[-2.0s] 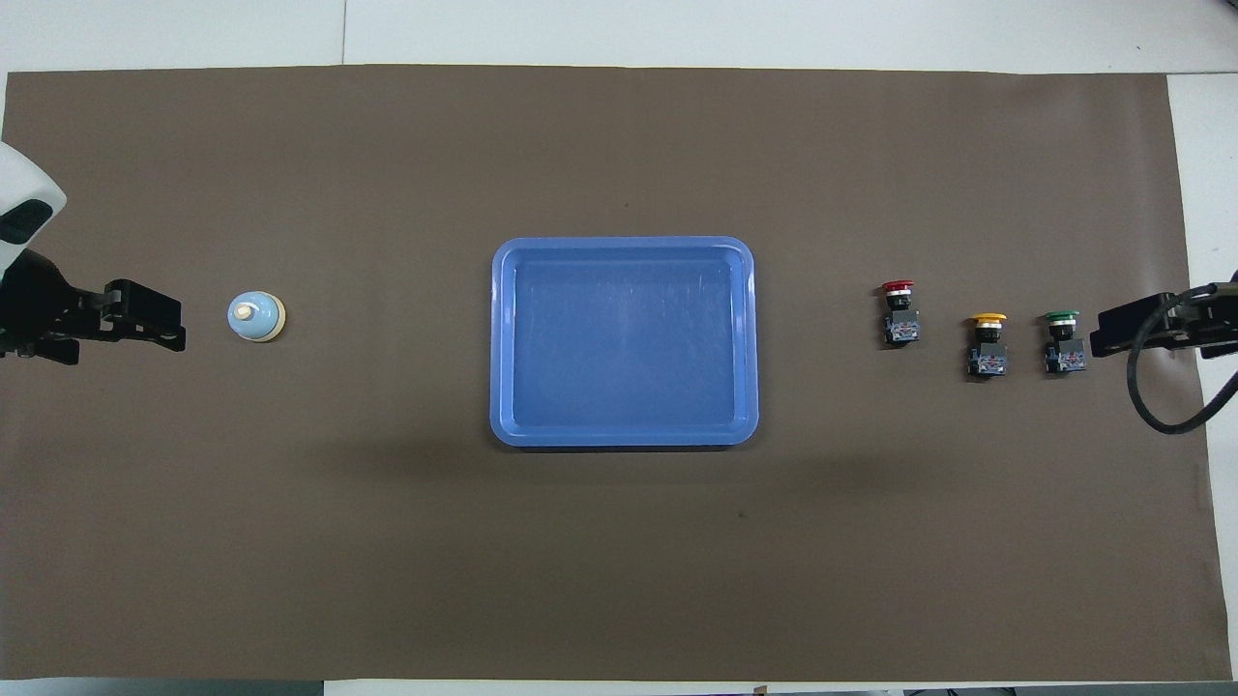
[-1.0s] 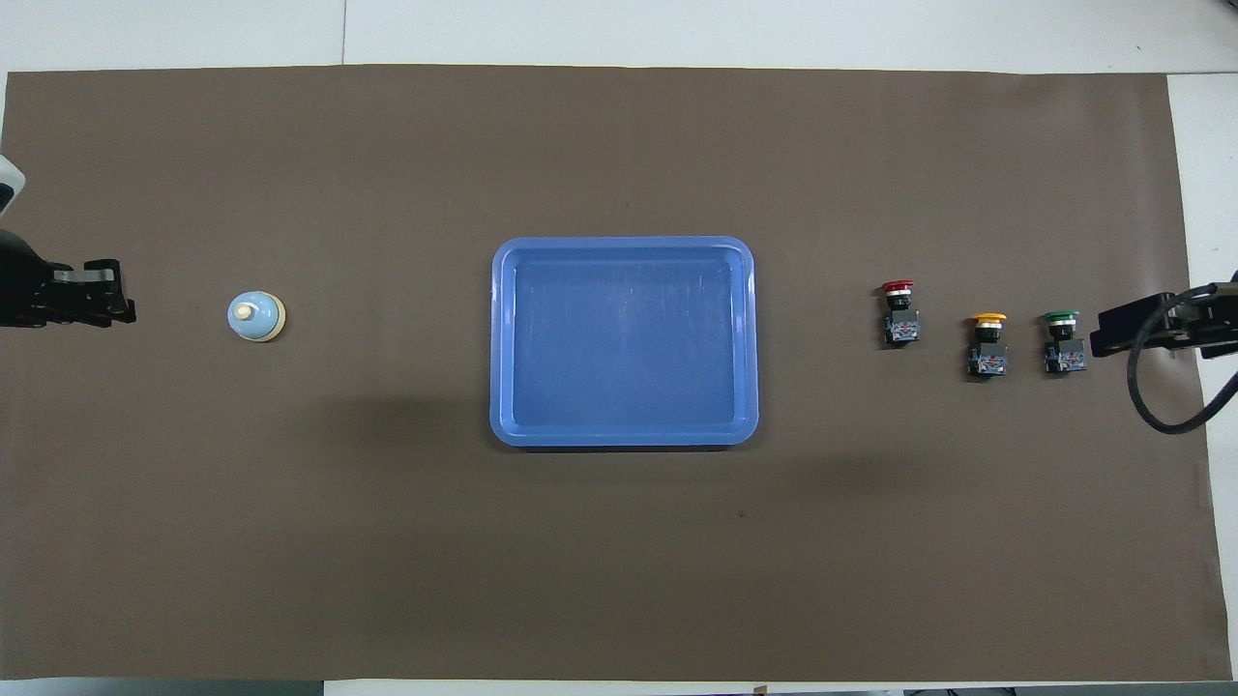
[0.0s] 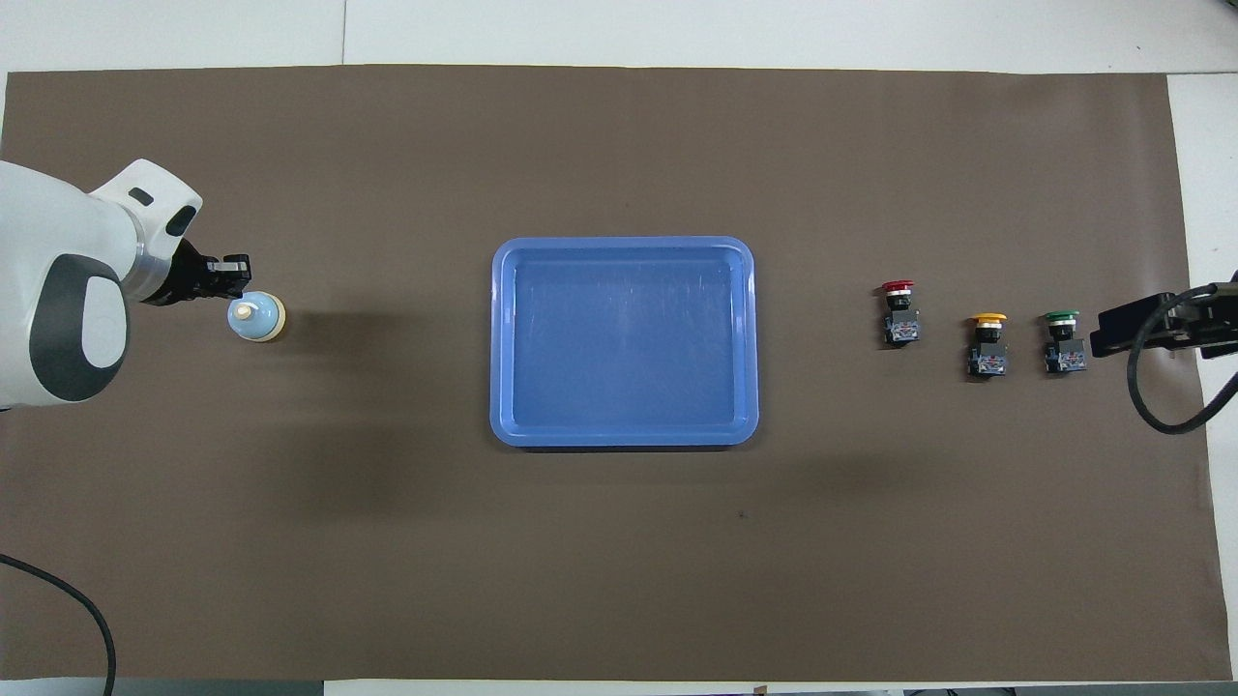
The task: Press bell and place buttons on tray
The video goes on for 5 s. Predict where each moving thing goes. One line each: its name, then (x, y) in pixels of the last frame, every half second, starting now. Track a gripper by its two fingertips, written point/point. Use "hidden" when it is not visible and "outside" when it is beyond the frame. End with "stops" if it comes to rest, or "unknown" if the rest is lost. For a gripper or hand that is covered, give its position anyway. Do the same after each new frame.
robot's left gripper: (230, 288)/(229, 288) (235, 299)/(235, 299) (243, 306)/(243, 306) (207, 296)/(185, 300) (180, 321)/(86, 337) (166, 334)/(69, 351) (165, 309)/(68, 325) (160, 320)/(61, 336) (157, 322)/(59, 338) (154, 328)/(54, 344) (148, 322)/(47, 338)
robot's right gripper: (1206, 344)/(1102, 343) (1206, 344)/(1102, 343) (1206, 344)/(1102, 343) (1206, 344)/(1102, 343) (1206, 344)/(1102, 343) (1208, 350)/(1104, 349) (1221, 352)/(1117, 350) (1234, 321)/(1140, 324) (1184, 287)/(1105, 295) (1131, 282)/(1061, 291) (1107, 311)/(1040, 318)

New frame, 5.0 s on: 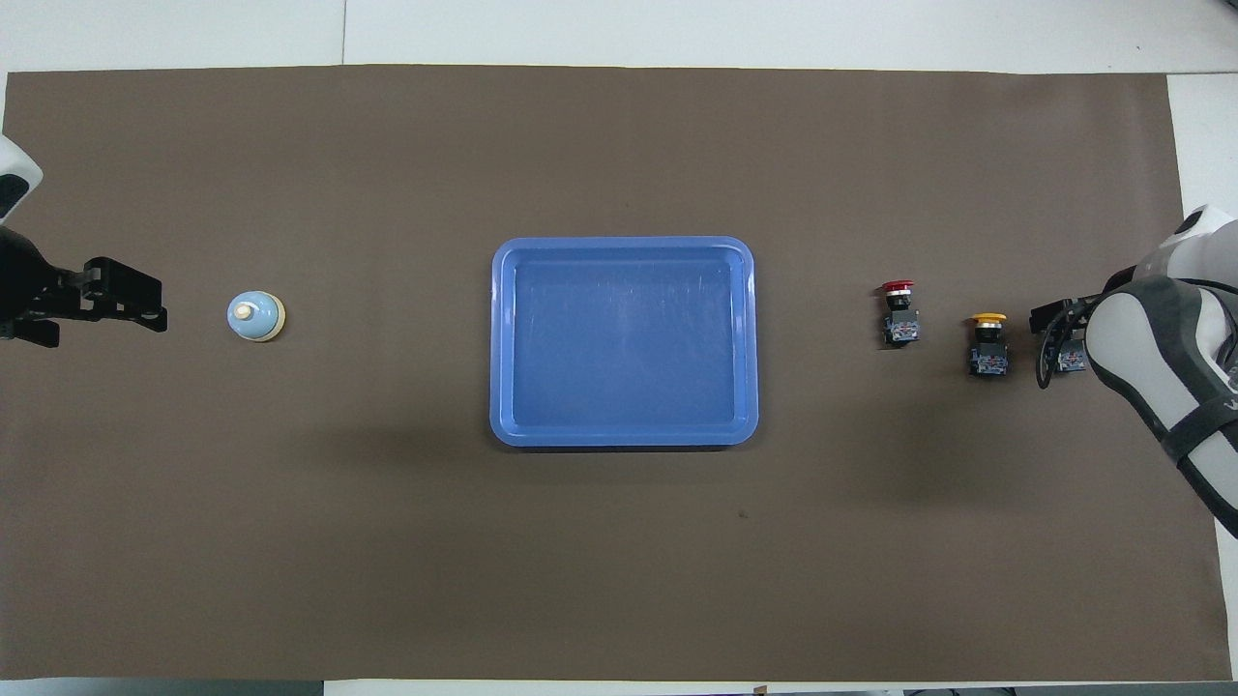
green push button: (1064, 342) (1064, 342) (1067, 331) (1018, 305) (874, 288) hidden hidden hidden hidden (693, 317) (693, 317)
robot's right gripper: (1106, 313)/(1039, 320) (1105, 336)/(1043, 341) (1079, 330)/(1050, 333) (1079, 286)/(1046, 285) (889, 288)/(852, 284) (767, 305)/(733, 304) (724, 306)/(692, 303) (718, 307)/(688, 302) (753, 305)/(683, 294) (940, 258)/(864, 254) (1010, 306)/(939, 298)

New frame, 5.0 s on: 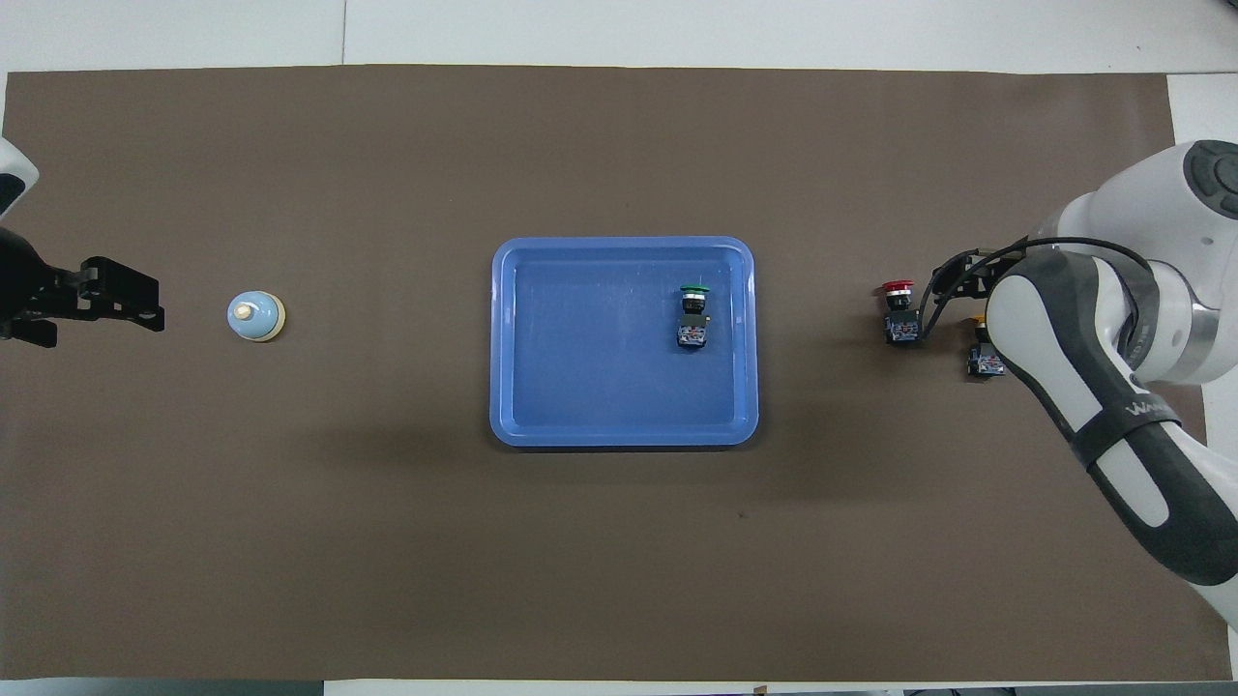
yellow push button: (988, 344) (988, 344) (988, 341) (985, 329) (863, 274) hidden hidden hidden (632, 304) stops
robot's right gripper: (1012, 300)/(941, 292) (1025, 337)/(957, 325) (1005, 352)/(948, 342) (991, 334)/(963, 330) (900, 272)/(869, 267) (689, 294)/(659, 288) (654, 305)/(625, 300) (662, 306)/(604, 296) (767, 250)/(695, 236) (953, 243)/(878, 233) (949, 283)/(880, 266)

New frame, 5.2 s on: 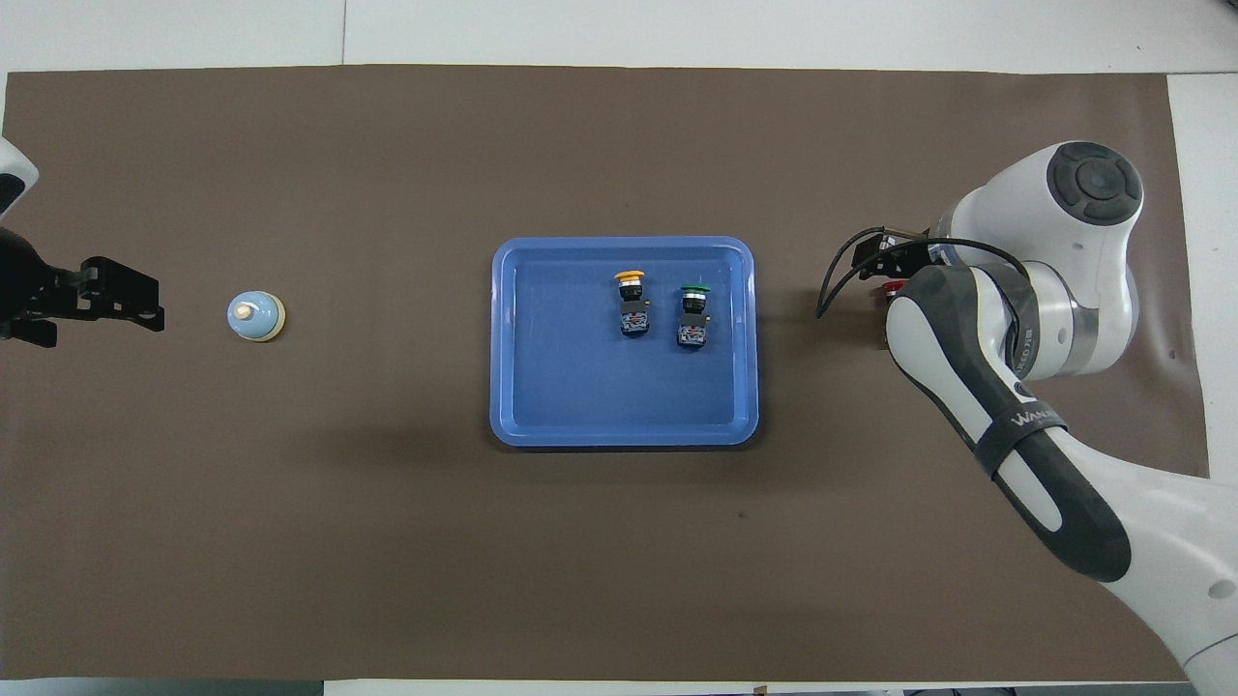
red push button: (900, 313) hidden hidden hidden hidden hidden hidden hidden (588, 334) stops
robot's right gripper: (934, 289)/(866, 270) (922, 299)/(857, 281) (906, 298)/(860, 286) (897, 286)/(869, 278) (810, 265)/(778, 257) (649, 301)/(618, 292) (605, 314)/(576, 305) (597, 316)/(566, 306) (657, 258)/(585, 229) (922, 222)/(828, 212) (1143, 270)/(1033, 270)

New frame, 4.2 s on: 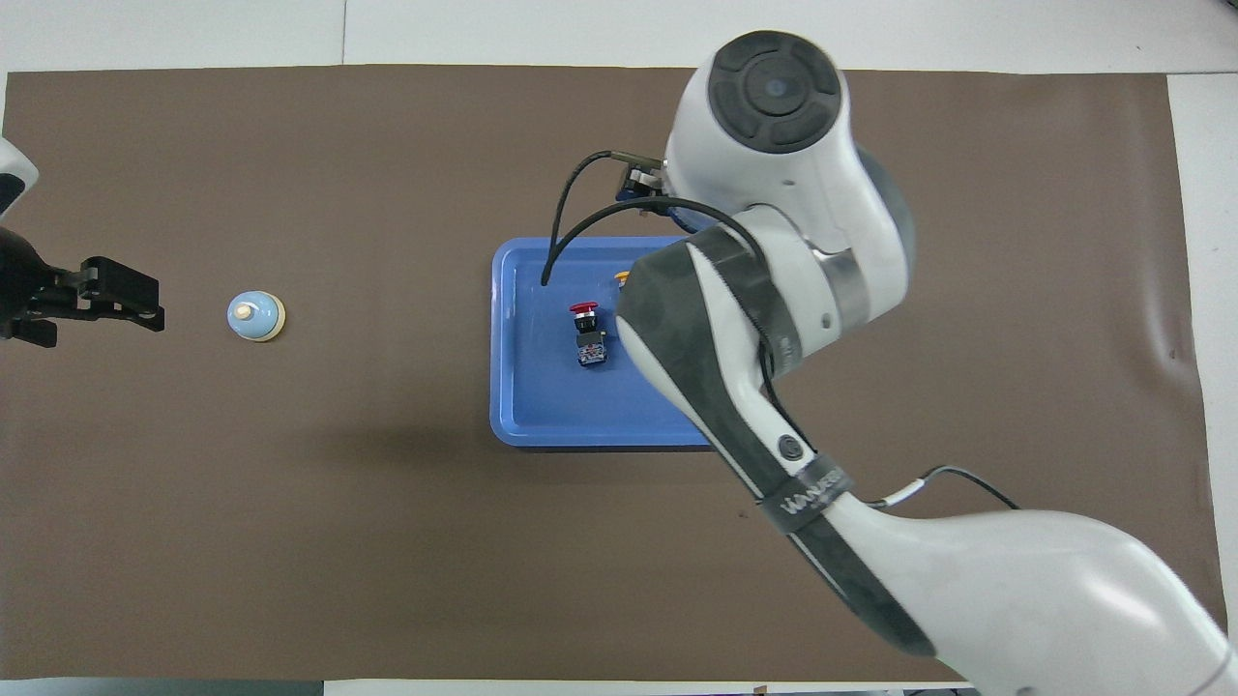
robot's left gripper: (146, 322)/(45, 338) (146, 322)/(45, 338) (146, 322)/(45, 338) (146, 322)/(45, 338) (129, 296)/(92, 304) (175, 290)/(175, 291) (222, 299)/(222, 299) (238, 313)/(238, 313) (226, 303)/(200, 307) (220, 325)/(132, 342) (199, 349)/(106, 366)
robot's right gripper: (728, 231)/(648, 206) (1039, 236)/(936, 232) (1157, 291)/(1048, 290) (1187, 289)/(1075, 286) (1180, 294)/(1069, 291) (1194, 306)/(1082, 302) stops

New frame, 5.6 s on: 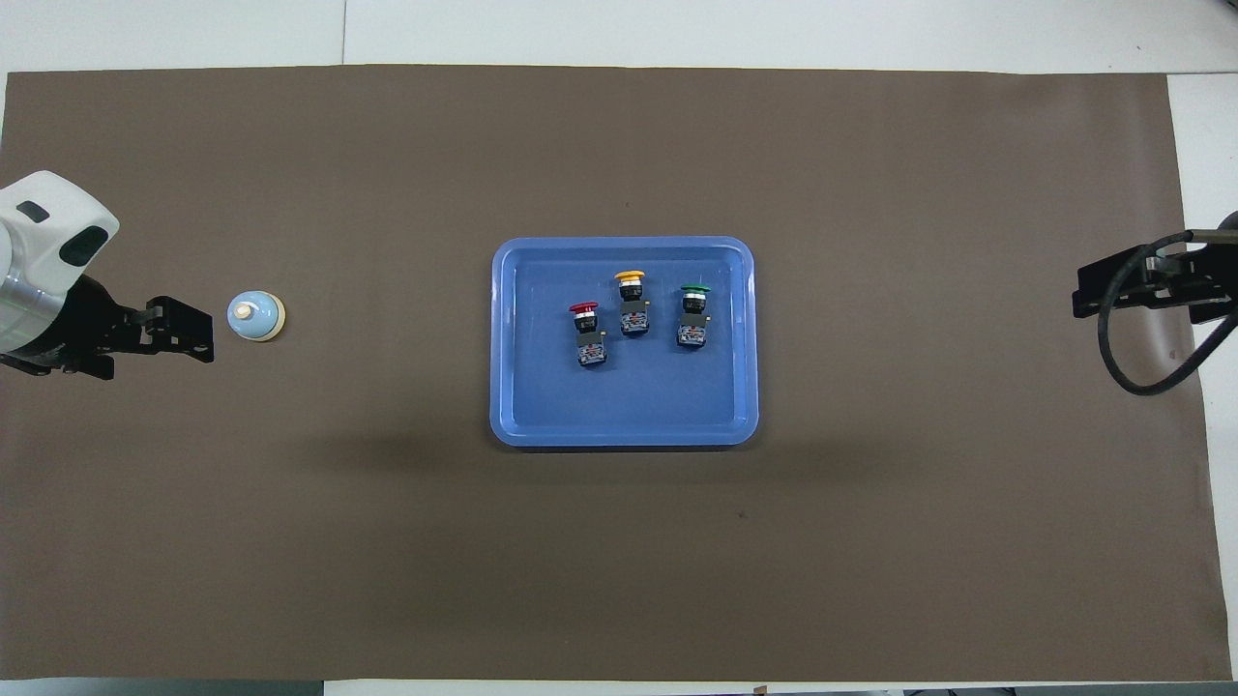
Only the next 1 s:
robot's left gripper: (198, 352)/(105, 370) (178, 344)/(79, 362) (169, 340)/(68, 358)

